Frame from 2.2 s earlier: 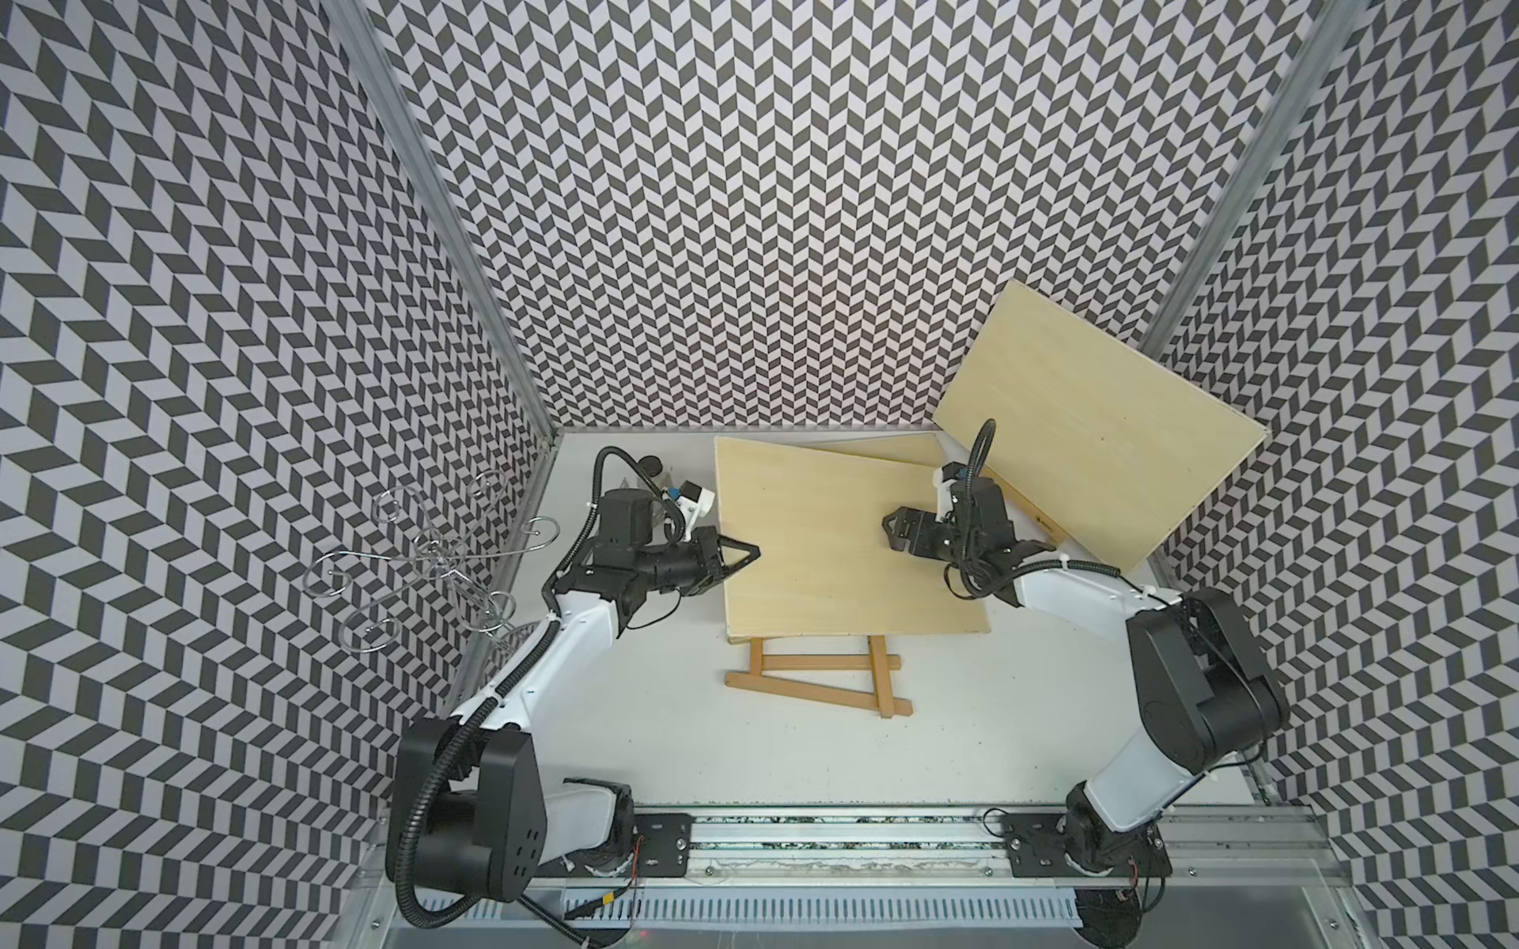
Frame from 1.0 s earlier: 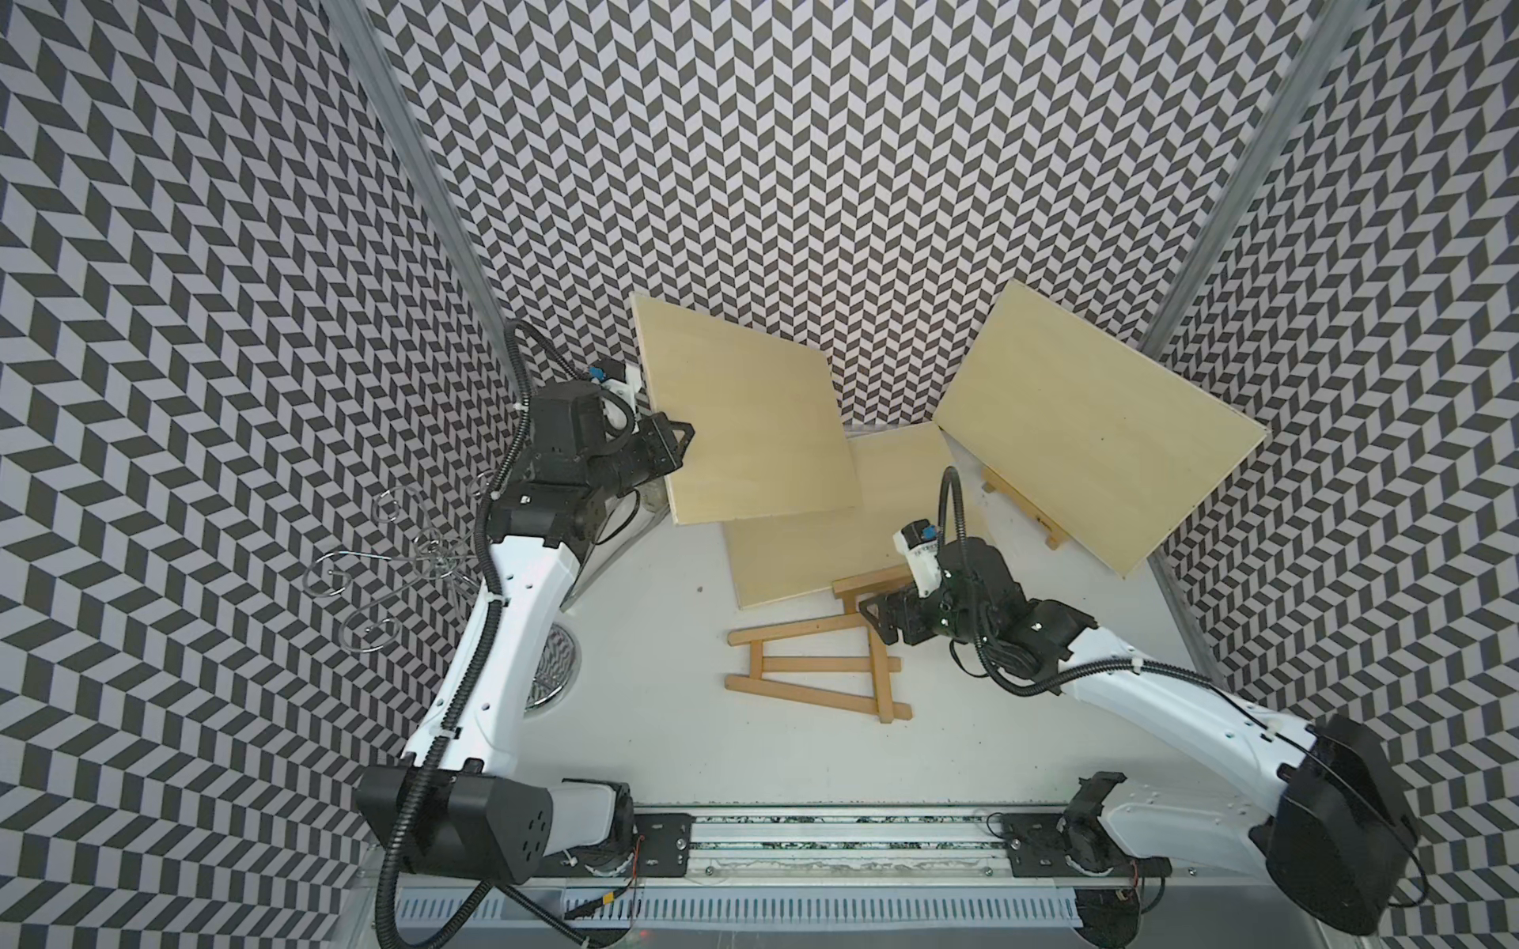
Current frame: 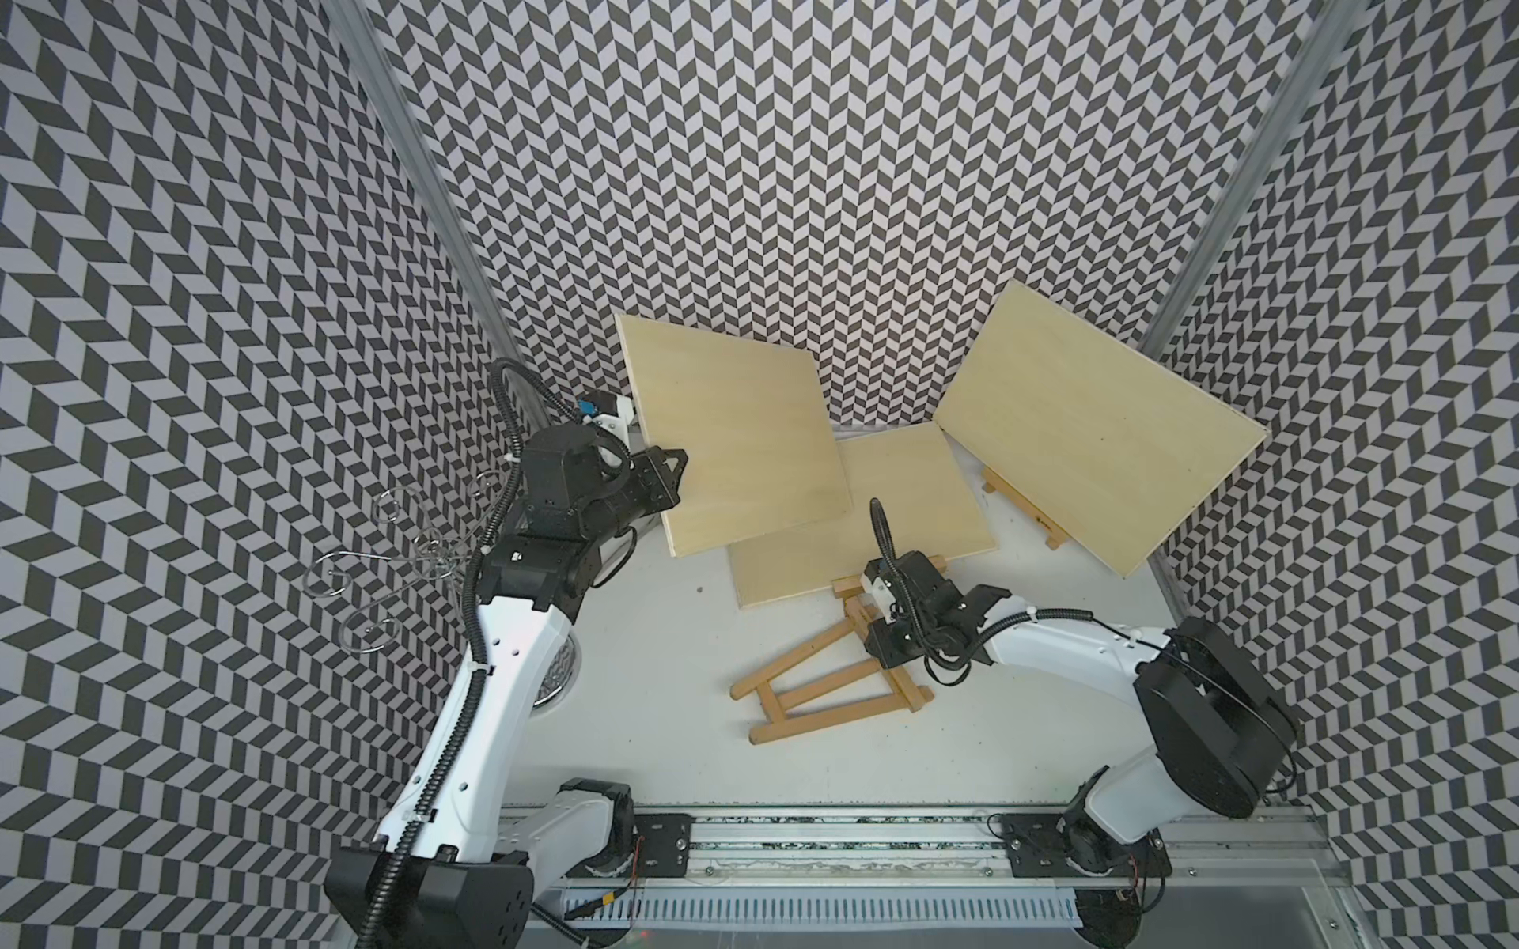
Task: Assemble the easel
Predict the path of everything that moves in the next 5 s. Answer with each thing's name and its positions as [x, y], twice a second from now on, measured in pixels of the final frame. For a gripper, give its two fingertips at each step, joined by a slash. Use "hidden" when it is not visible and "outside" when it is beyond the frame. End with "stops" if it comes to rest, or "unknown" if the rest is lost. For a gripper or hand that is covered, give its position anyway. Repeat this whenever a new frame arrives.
light plywood board: [738, 434] [744, 431] [774, 438] [833, 463] [831, 465] [831, 465] [831, 465] [831, 465] [798, 446] [764, 430] [752, 429]
small wooden A-frame easel: [833, 679] [856, 599] [848, 498] [818, 406] [755, 390] [771, 388] [848, 374] [935, 352] [934, 514] [888, 630] [865, 643]
left gripper: [688, 456]/[684, 463] [693, 453]/[688, 460] [725, 465]/[720, 472] [781, 506]/[774, 510] [783, 507]/[776, 510] [783, 508]/[776, 510] [783, 508]/[776, 510] [783, 508]/[776, 510] [767, 492]/[758, 494] [746, 481]/[736, 483] [739, 480]/[729, 482]
right gripper: [866, 636]/[881, 655] [877, 578]/[884, 586] [851, 474]/[855, 482] [822, 385]/[825, 394] [754, 368]/[758, 376] [782, 366]/[786, 373] [861, 353]/[865, 360] [943, 330]/[946, 338] [942, 500]/[945, 507] [895, 625]/[900, 631] [873, 637]/[878, 642]

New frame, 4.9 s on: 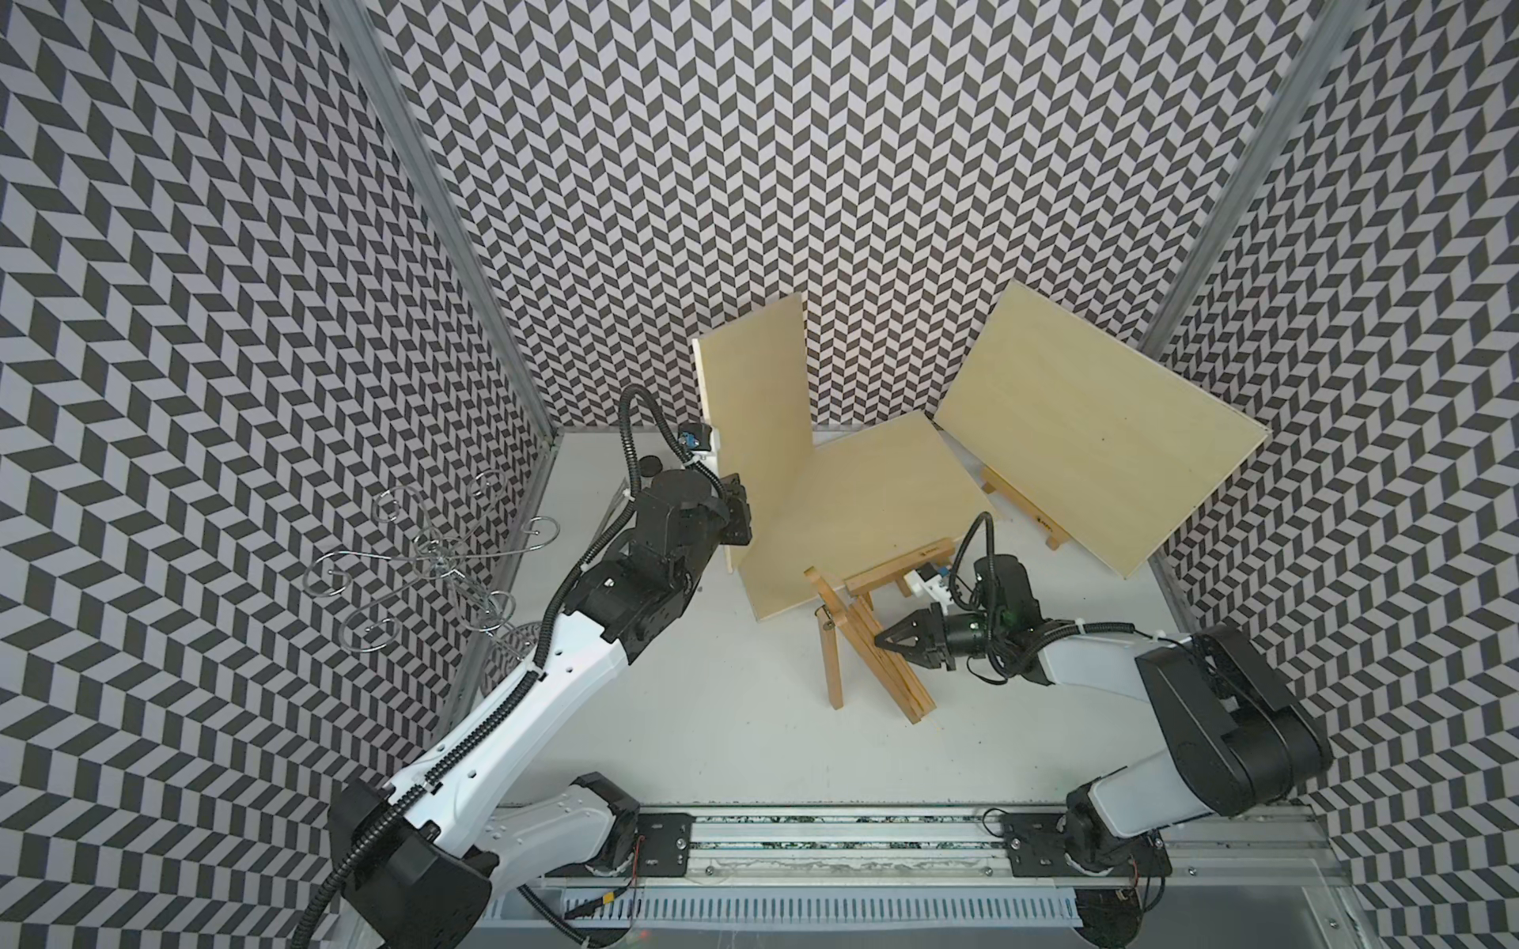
light plywood board: [759, 427] [731, 433] [703, 439] [703, 439] [710, 439] [713, 429] [734, 432] [767, 446] [783, 451] [781, 453] [767, 459]
left gripper: [743, 479]/[733, 482] [726, 480]/[717, 482] [710, 482]/[700, 482] [710, 482]/[700, 482] [714, 482]/[705, 482] [709, 466]/[698, 466] [736, 479]/[724, 479] [774, 505]/[762, 505] [802, 510]/[790, 510] [812, 520]/[800, 522] [810, 522]/[762, 530]
right gripper: [873, 638]/[878, 643] [871, 632]/[876, 638] [869, 626]/[873, 633] [881, 626]/[885, 633] [895, 629]/[902, 638] [902, 544]/[922, 579] [830, 439]/[863, 491] [738, 382]/[776, 434] [755, 399]/[786, 444] [781, 406]/[800, 437] [791, 414]/[804, 435]

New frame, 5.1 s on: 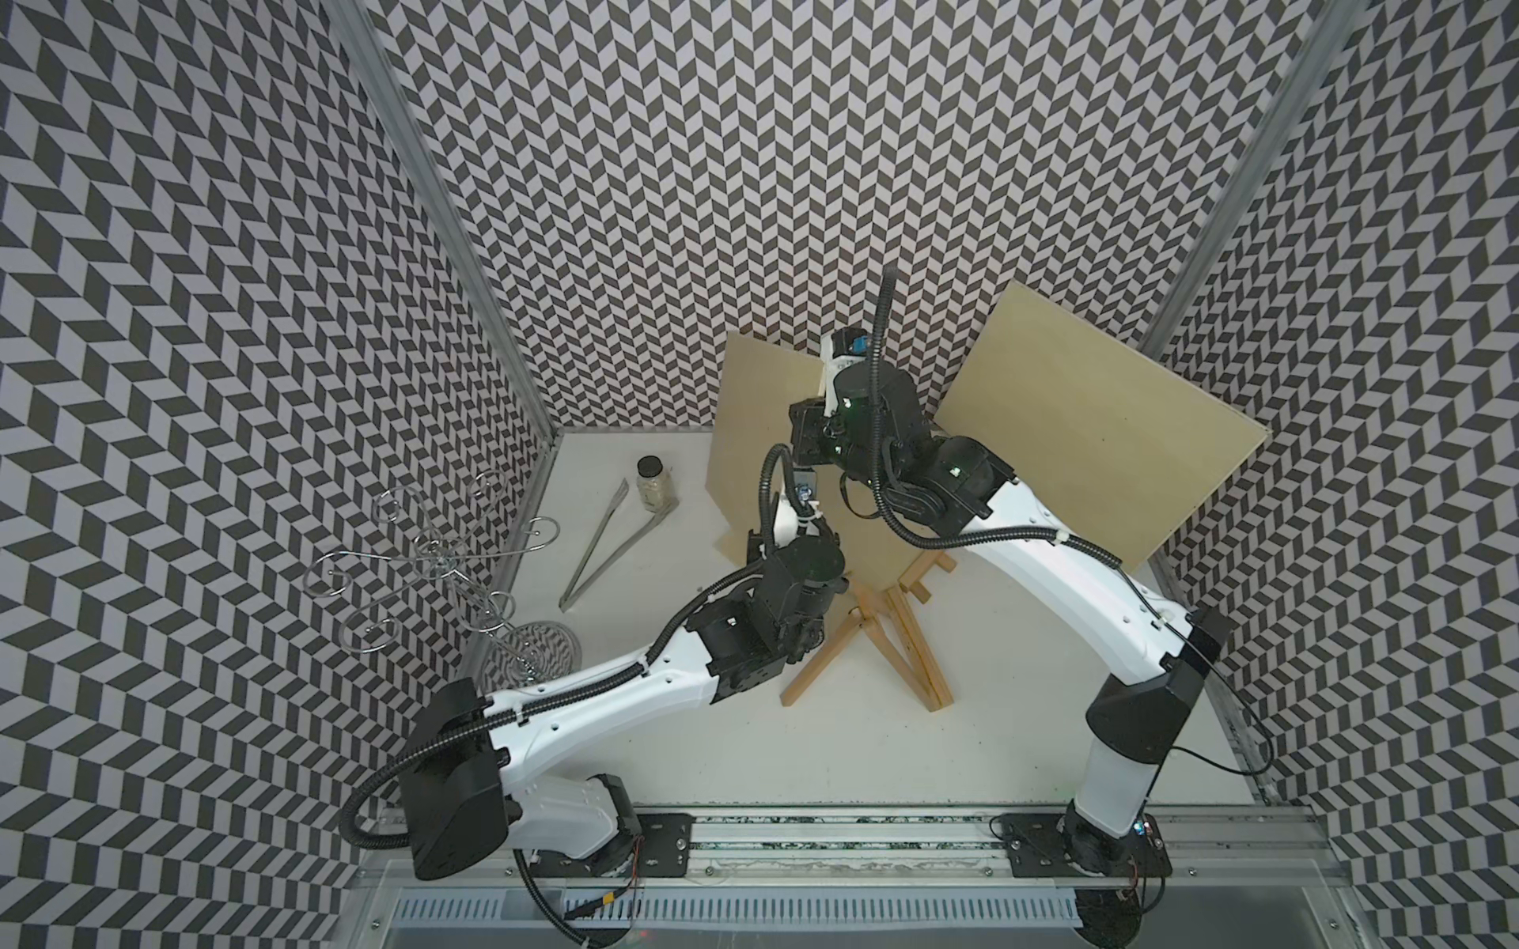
light plywood board: [764, 460] [738, 460] [772, 452] [808, 445] [843, 454] [884, 479] [888, 498] [892, 496] [891, 494] [883, 495] [869, 501]
left gripper: [809, 522]/[755, 531] [726, 441]/[684, 465] [709, 440]/[675, 463] [724, 448]/[692, 469] [756, 462]/[723, 478] [775, 471]/[744, 485] [798, 492]/[769, 502] [849, 568]/[818, 568] [851, 584]/[833, 583] [848, 578]/[839, 581] [855, 570]/[845, 575]
right gripper: [793, 415]/[805, 434] [783, 434]/[795, 446] [809, 431]/[821, 441] [843, 427]/[855, 436] [891, 446]/[903, 452] [941, 498]/[953, 502] [938, 562]/[949, 564] [938, 560]/[949, 563] [936, 560]/[948, 562] [928, 560]/[940, 562] [914, 569]/[927, 571]

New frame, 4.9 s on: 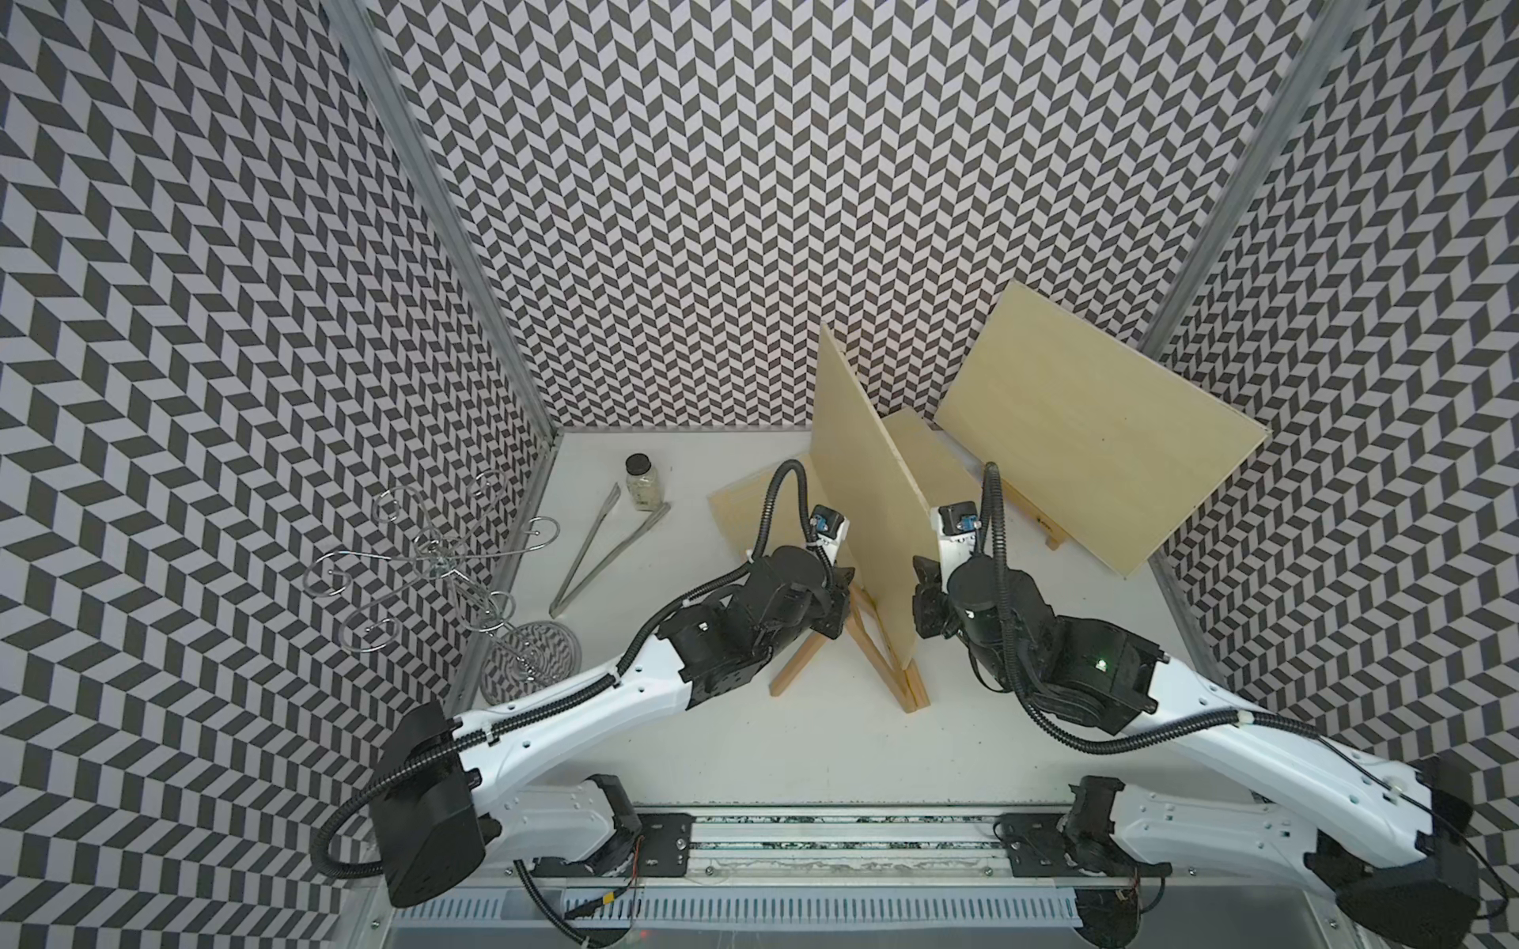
light plywood board: [869, 498] [871, 510] [872, 522] [888, 542] [923, 570] [956, 583] [989, 597] [1009, 605] stops
small wooden A-frame easel: [859, 636] [859, 629] [859, 621] [856, 612] [849, 602] [848, 602] [846, 601] [841, 600] [820, 600] [795, 603] [790, 605]
left gripper: [854, 572]/[845, 577] [855, 565]/[846, 570] [856, 559]/[847, 564] [853, 553]/[843, 557] [845, 548]/[835, 550] [843, 547]/[833, 549] [841, 546]/[832, 549] [835, 545]/[825, 548] [807, 541]/[798, 545] [774, 541]/[764, 546] [774, 543]/[755, 543]
right gripper: [914, 560]/[926, 562] [916, 606]/[932, 606] [917, 653]/[938, 650] [916, 706]/[946, 694] [914, 741]/[953, 720] [925, 662]/[946, 665] [936, 583]/[939, 610] [932, 548]/[928, 588] [930, 546]/[926, 587] [923, 543]/[921, 584] [866, 572]/[869, 610]

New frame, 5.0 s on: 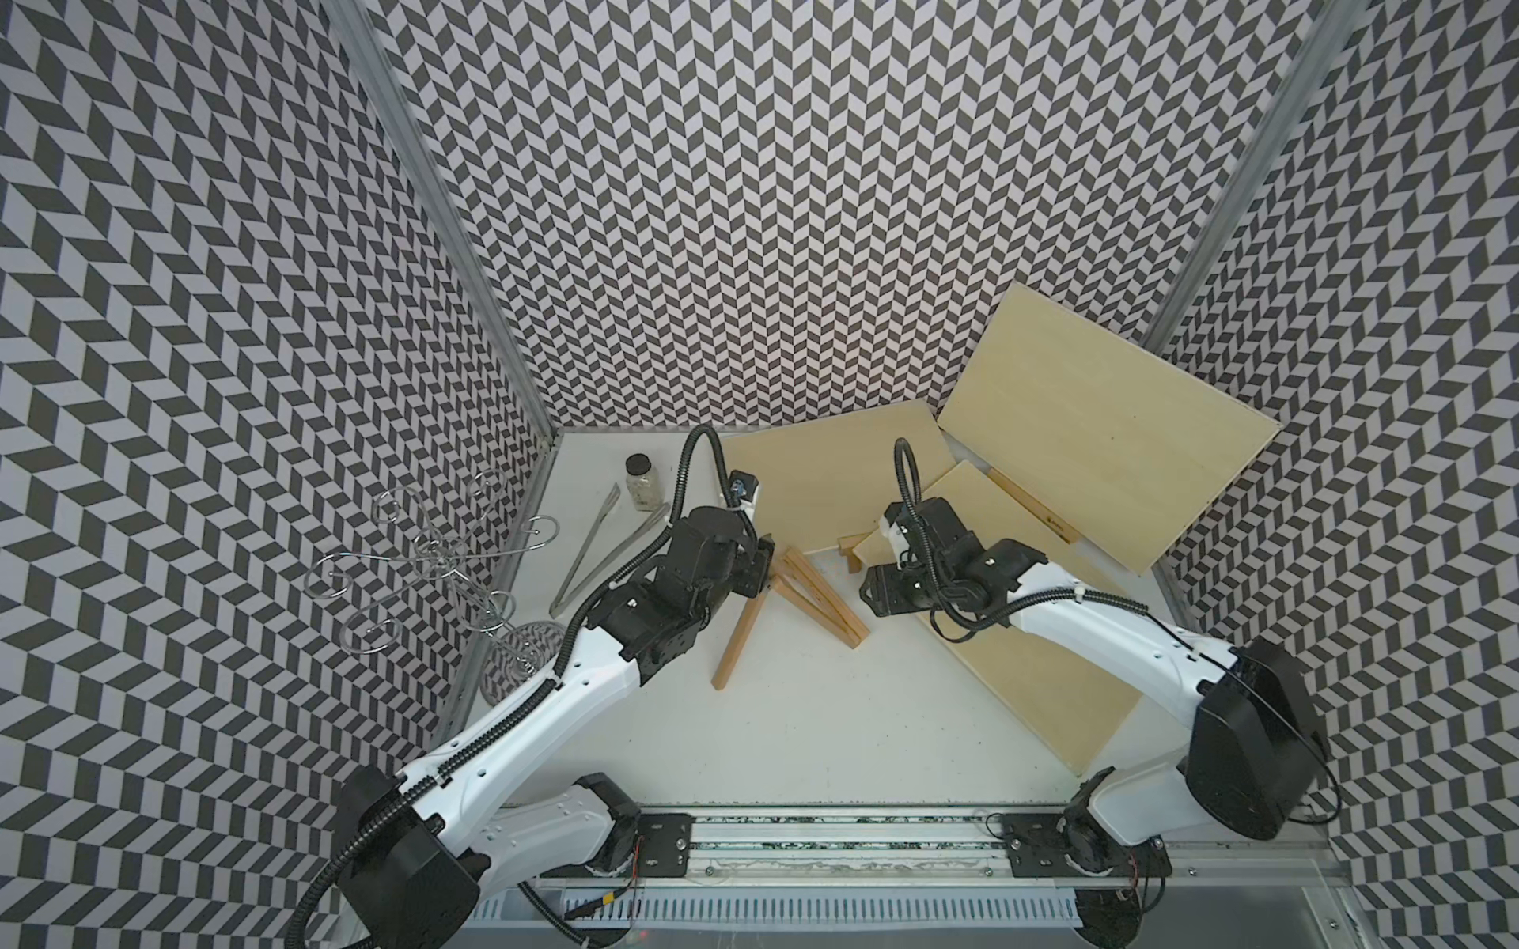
light plywood board: [1009, 605] [1009, 605] [1009, 605] [1009, 605] [1009, 605] [1009, 605] [1009, 605] [1009, 605] [1013, 605] [1018, 597] [1008, 562]
small wooden A-frame easel: [790, 605] [790, 605] [750, 605] stops
left gripper: [774, 543]/[755, 543] [726, 456]/[707, 472] [724, 498]/[703, 508] [726, 538]/[706, 549] [869, 590]/[839, 621] [961, 603]/[921, 643] [940, 620]/[910, 654] [941, 626]/[912, 654] [953, 616]/[930, 638] [953, 601]/[942, 615] [952, 573]/[947, 582]
right gripper: [866, 572]/[869, 610] [852, 603]/[857, 638] [809, 650]/[812, 683] [809, 581]/[834, 606] [922, 513]/[941, 546] [968, 491]/[987, 531] [963, 493]/[989, 535] [964, 502]/[994, 546] [968, 515]/[999, 563] stops

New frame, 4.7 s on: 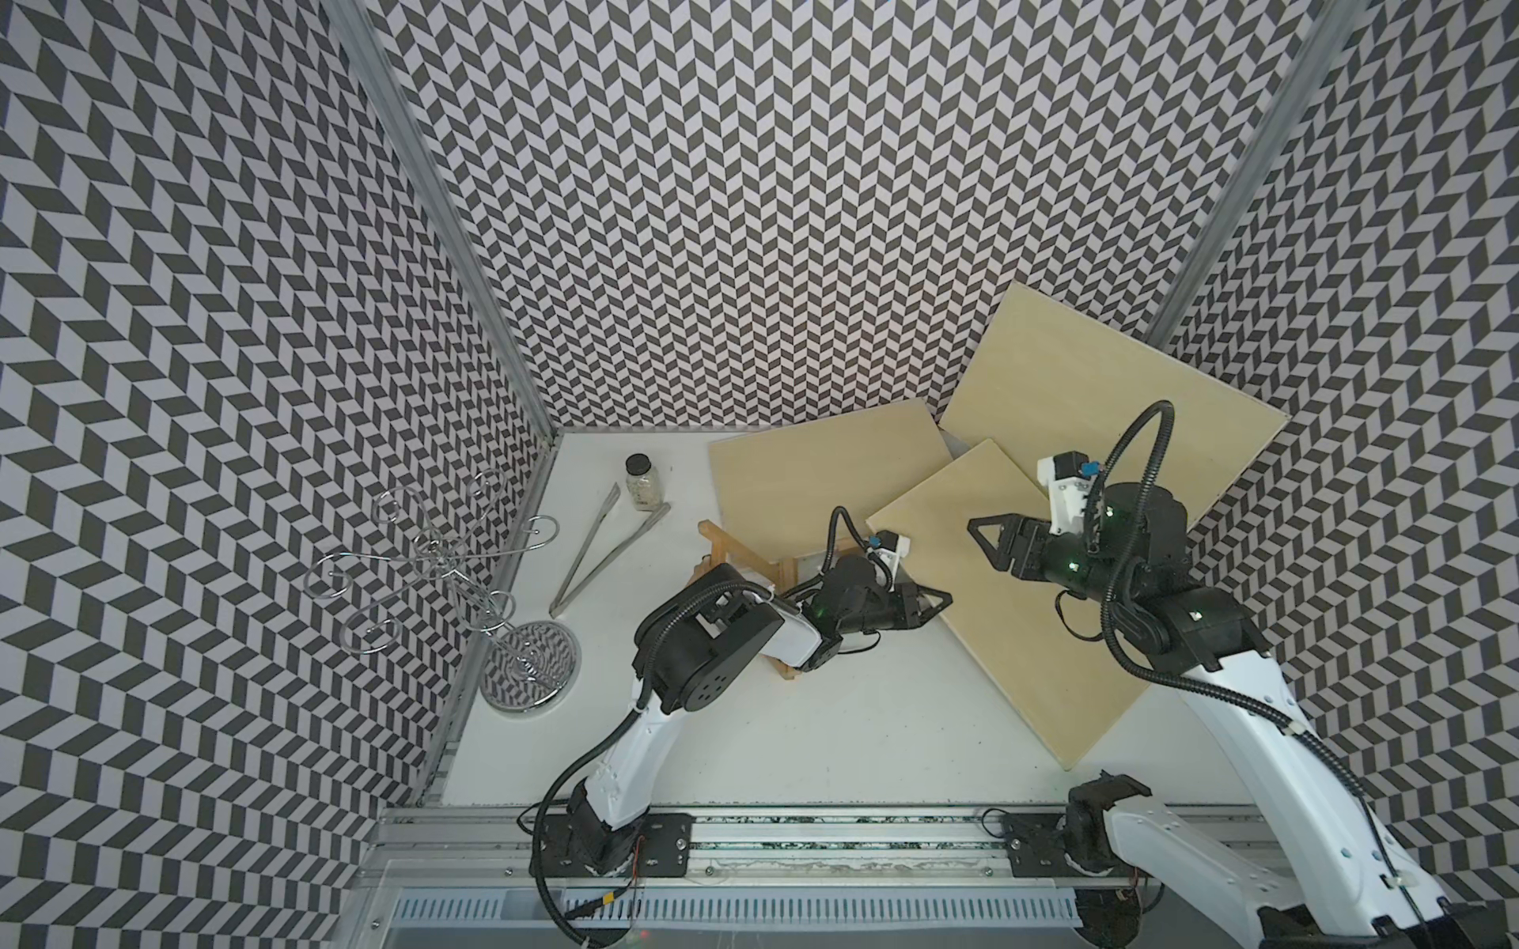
light plywood board: [1021, 593] [999, 541] [923, 513] [849, 555] [799, 586] [828, 599] [848, 610] stops
left gripper: [952, 595]/[947, 605] [952, 558]/[947, 567] [878, 511]/[873, 520] [848, 479]/[841, 489] [830, 475]/[821, 484] [847, 505]/[839, 516] [879, 519]/[870, 530] [896, 532]/[886, 543] [897, 555]/[887, 563] [892, 581]/[881, 586] [892, 581]/[881, 586]
right gripper: [968, 522]/[997, 567] [968, 520]/[997, 567] [975, 483]/[999, 530] [931, 495]/[960, 541] [890, 510]/[921, 556] [904, 529]/[930, 569] [915, 590]/[937, 618] [901, 624]/[926, 645] [892, 616]/[917, 635] [890, 610]/[914, 629] [892, 603]/[916, 624]

